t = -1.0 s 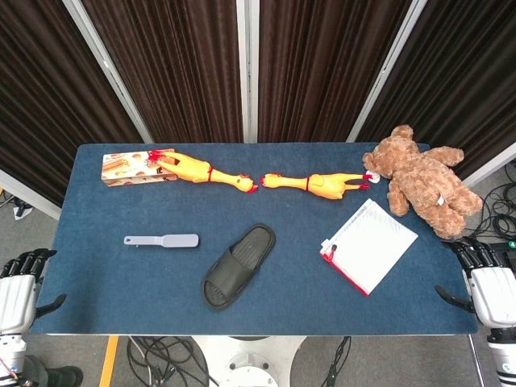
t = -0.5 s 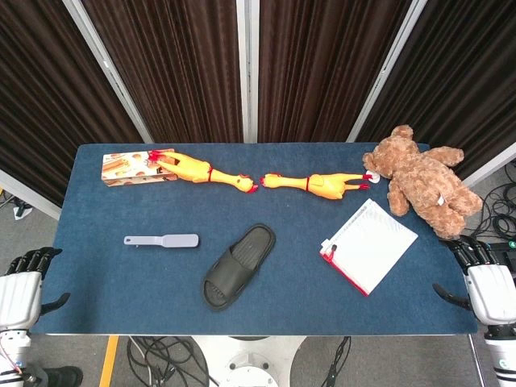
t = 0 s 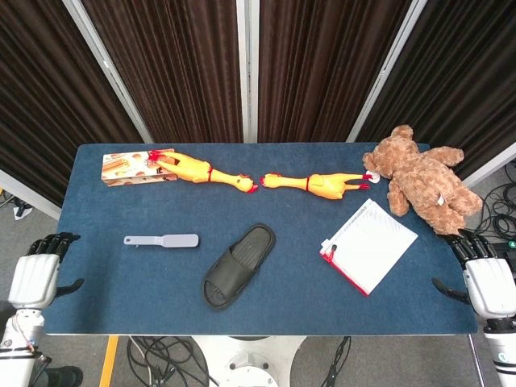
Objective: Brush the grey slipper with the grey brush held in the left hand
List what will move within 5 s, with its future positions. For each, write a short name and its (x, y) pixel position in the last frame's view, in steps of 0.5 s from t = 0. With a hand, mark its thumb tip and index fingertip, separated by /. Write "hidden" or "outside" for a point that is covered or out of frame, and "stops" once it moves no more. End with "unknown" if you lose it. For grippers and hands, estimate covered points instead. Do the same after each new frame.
grey brush: (161, 240) (161, 240) (161, 240) (161, 242) (162, 245) (163, 246) (165, 242) (173, 249) (191, 265) (197, 265) (201, 271)
left robot hand: (83, 280)/(80, 236) (127, 253)/(130, 221) (146, 255)/(152, 229) (152, 260)/(160, 235) (156, 265)/(162, 239) (160, 257)/(164, 239) (164, 253)/(166, 235) (174, 260)/(177, 241) (187, 273)/(195, 256) (193, 274)/(201, 257) (196, 279)/(206, 262)
right robot hand: (433, 280)/(437, 235) (431, 268)/(433, 223) (432, 269)/(435, 224) (434, 271)/(437, 226) (434, 272)/(437, 227) (433, 272)/(435, 227) (396, 270)/(386, 226) (333, 265)/(307, 228) (287, 258)/(256, 229) (268, 255)/(238, 230) (267, 254)/(240, 229)

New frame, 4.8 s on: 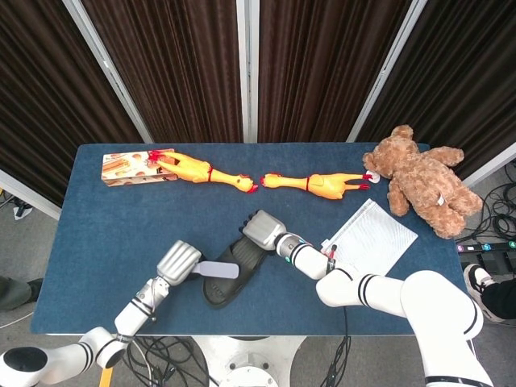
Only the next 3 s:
grey brush: (198, 268) (205, 275) (193, 258) (202, 277) (193, 256) (200, 277) (169, 250)
left robot hand: (195, 277)/(204, 260) (198, 282)/(208, 264) (190, 268)/(197, 250) (195, 285)/(206, 267) (188, 264)/(195, 247) (195, 285)/(204, 268) (168, 260)/(172, 240)
right robot hand: (267, 254)/(239, 230) (268, 253)/(240, 229) (268, 254)/(239, 230) (268, 254)/(239, 230) (268, 255)/(240, 231) (268, 255)/(241, 231) (275, 249)/(241, 217)

